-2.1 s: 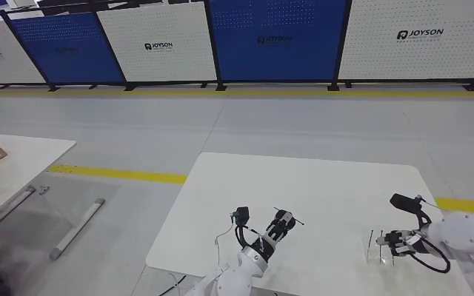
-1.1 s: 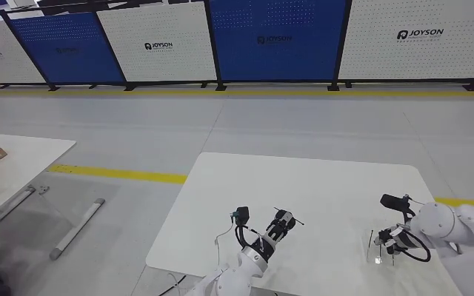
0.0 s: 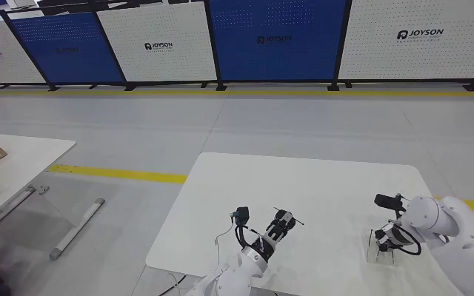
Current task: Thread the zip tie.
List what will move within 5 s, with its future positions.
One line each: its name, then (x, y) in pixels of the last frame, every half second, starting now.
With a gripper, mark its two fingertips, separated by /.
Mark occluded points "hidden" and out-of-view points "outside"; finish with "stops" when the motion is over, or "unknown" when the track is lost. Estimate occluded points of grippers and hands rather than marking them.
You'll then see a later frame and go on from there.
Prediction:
black zip tie: (380, 246) (384, 243) (386, 242) (383, 239) (379, 233) (372, 230) (363, 233) (355, 236) (331, 234) (335, 227) (339, 226)
robot's right gripper: (377, 244)/(378, 244) (382, 243)/(383, 243) (386, 237)/(386, 237) (380, 233)/(381, 233) (380, 229)/(380, 229) (361, 228)/(362, 228) (353, 230)/(353, 230) (352, 230)/(352, 230) (323, 227)/(324, 228) (337, 219)/(338, 219) (337, 221)/(337, 222)

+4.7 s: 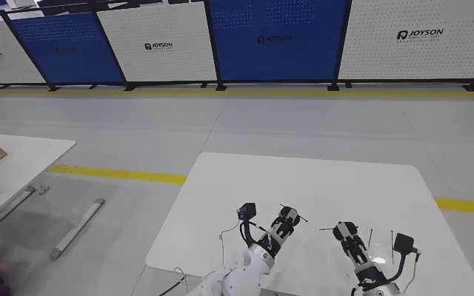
black zip tie: (338, 228) (339, 225) (333, 225) (330, 222) (326, 220) stops
robot's right gripper: (338, 222)/(338, 222) (339, 219)/(339, 219) (333, 219)/(333, 219) (326, 214)/(326, 214) stops

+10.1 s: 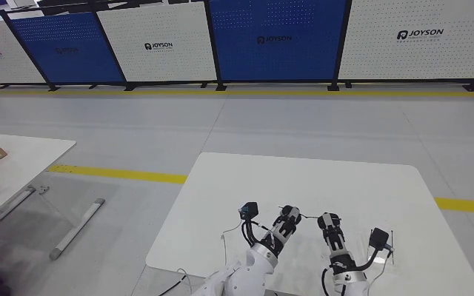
black zip tie: (323, 218) (322, 218) (322, 217) (321, 217) (319, 217) (318, 217) (320, 217) (321, 217) (320, 218) (318, 215) (316, 210)
robot's left gripper: (298, 207)/(299, 206) (296, 213)/(308, 208) (303, 211)/(307, 210) (305, 211)/(305, 211) (306, 212)/(307, 212) (306, 212)/(307, 212) (297, 212)/(310, 208) (303, 210)/(303, 210) (305, 211)/(305, 211) (301, 209)/(301, 209) (295, 202)/(295, 202)
robot's right gripper: (324, 212)/(324, 212) (324, 212)/(324, 212) (324, 212)/(324, 212) (324, 212)/(324, 212) (321, 212)/(321, 212) (320, 212)/(320, 212) (323, 211)/(323, 211) (324, 212)/(324, 212) (321, 213)/(321, 213) (320, 209)/(322, 214) (333, 210)/(334, 226)

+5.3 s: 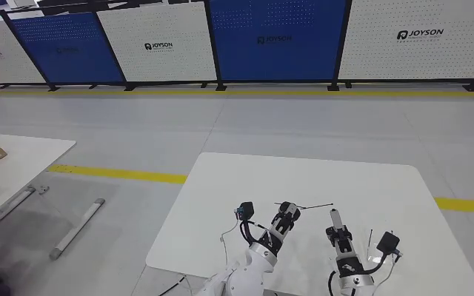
black zip tie: (290, 205) (290, 205) (290, 205) (289, 204) (289, 203) (289, 203) (292, 205) (296, 207) (297, 208) (299, 208) (301, 210)
black zip tie: (314, 206) (314, 206) (314, 206) (313, 205) (313, 205) (314, 205) (318, 207) (321, 208) (324, 209) (326, 210) (328, 212)
robot's left gripper: (295, 202)/(296, 202) (295, 202)/(296, 202) (295, 202)/(296, 202) (295, 202)/(296, 202) (292, 200)/(292, 199) (294, 200)/(294, 200) (301, 205)/(301, 205) (301, 204)/(301, 204) (306, 206)/(306, 206) stops
robot's right gripper: (333, 210)/(334, 226) (333, 210)/(334, 226) (333, 210)/(334, 226) (330, 213)/(339, 225) (329, 212)/(343, 224) (324, 215)/(348, 227) (317, 215)/(345, 224) (308, 222)/(342, 220) (303, 223)/(337, 219) (303, 222)/(336, 218) (304, 220)/(325, 216)

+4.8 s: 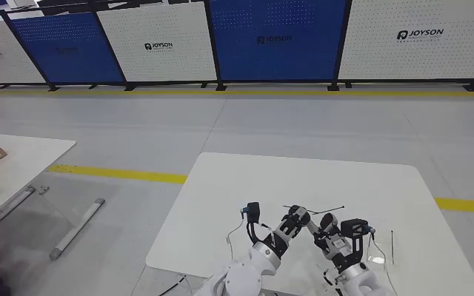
black zip tie: (300, 209) (303, 212) (304, 212) (302, 212) (304, 212) (304, 212) (305, 213) stops
black zip tie: (327, 211) (330, 214) (330, 215) (326, 212) (332, 215) (331, 215) (328, 216) (327, 218) (323, 218) (318, 217) (318, 218)
robot's left gripper: (305, 206)/(306, 206) (309, 209)/(309, 209) (310, 210)/(310, 210) (309, 209)/(309, 209) (310, 210)/(310, 210) (310, 209)/(310, 209) (311, 211)/(311, 211) (317, 213)/(317, 213) (318, 212)/(318, 212) (317, 211)/(317, 211) (313, 208)/(313, 208)
robot's right gripper: (304, 219)/(325, 216) (305, 218)/(324, 214) (309, 214)/(319, 212) (310, 215)/(317, 213) (313, 214)/(313, 214) (308, 217)/(317, 215) (312, 215)/(315, 214) stops

